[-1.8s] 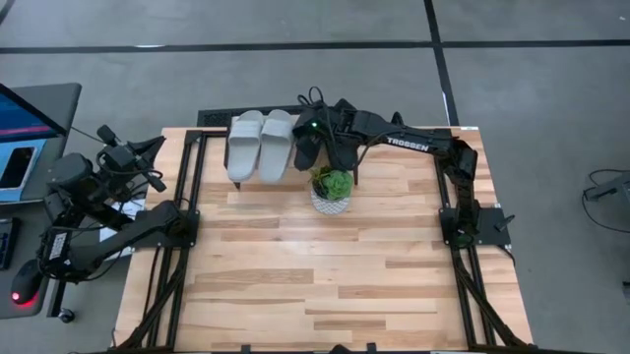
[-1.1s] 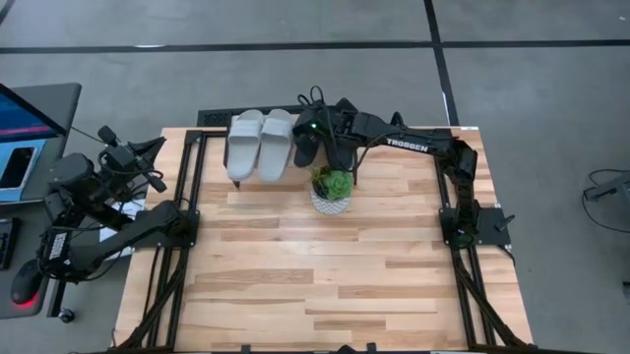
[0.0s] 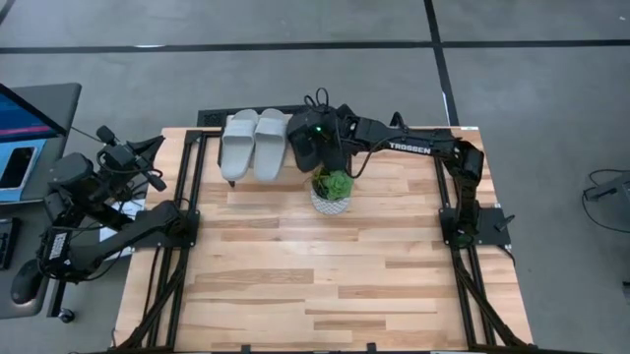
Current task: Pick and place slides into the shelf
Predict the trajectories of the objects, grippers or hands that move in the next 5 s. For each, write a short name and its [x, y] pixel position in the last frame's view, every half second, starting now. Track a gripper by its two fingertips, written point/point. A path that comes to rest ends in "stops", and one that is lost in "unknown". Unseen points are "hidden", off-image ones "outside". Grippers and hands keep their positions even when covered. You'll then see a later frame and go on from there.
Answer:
robot's right gripper: [309, 129]/[309, 129] [304, 137]/[311, 131] [308, 140]/[319, 130] [313, 134]/[321, 126] [310, 144]/[311, 144] [308, 146]/[308, 146] [305, 162]/[305, 162] [302, 158]/[302, 158] [303, 148]/[303, 148] [312, 114]/[312, 114] [305, 119]/[305, 119]

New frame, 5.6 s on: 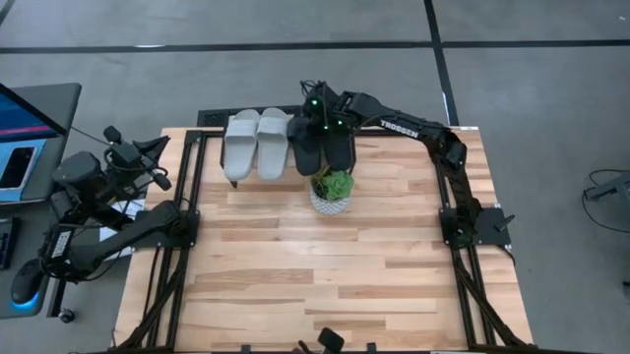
robot's left gripper: [171, 137]/[171, 137] [170, 136]/[170, 136] [170, 137]/[170, 137] [171, 137]/[171, 137] [171, 139]/[171, 139] [171, 139]/[171, 139] [171, 138]/[171, 138] [186, 162]/[186, 162] [213, 192]/[213, 192] [236, 204]/[236, 204] [238, 202]/[238, 202]
robot's right gripper: [306, 139]/[306, 139] [305, 143]/[305, 143] [307, 141]/[307, 141] [309, 139]/[309, 139] [301, 142]/[304, 138] [297, 133]/[301, 127] [312, 106]/[316, 101] [313, 96]/[313, 91] [322, 127]/[322, 123] [345, 158]/[345, 154] [354, 174]/[354, 171]

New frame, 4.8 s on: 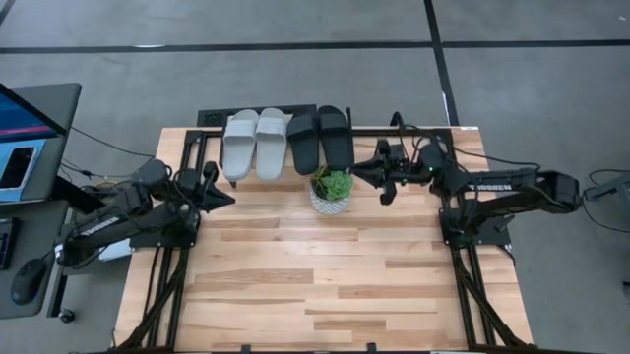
robot's left gripper: [236, 201]/[236, 201] [245, 204]/[245, 204] [248, 202]/[248, 202] [250, 204]/[250, 204] [249, 208]/[249, 208] stops
robot's right gripper: [351, 169]/[351, 165] [357, 181]/[357, 178] [367, 191]/[367, 188] [368, 194]/[368, 191] [366, 206]/[367, 204] [367, 212]/[368, 210] [366, 214]/[366, 212] [356, 208]/[357, 205] stops

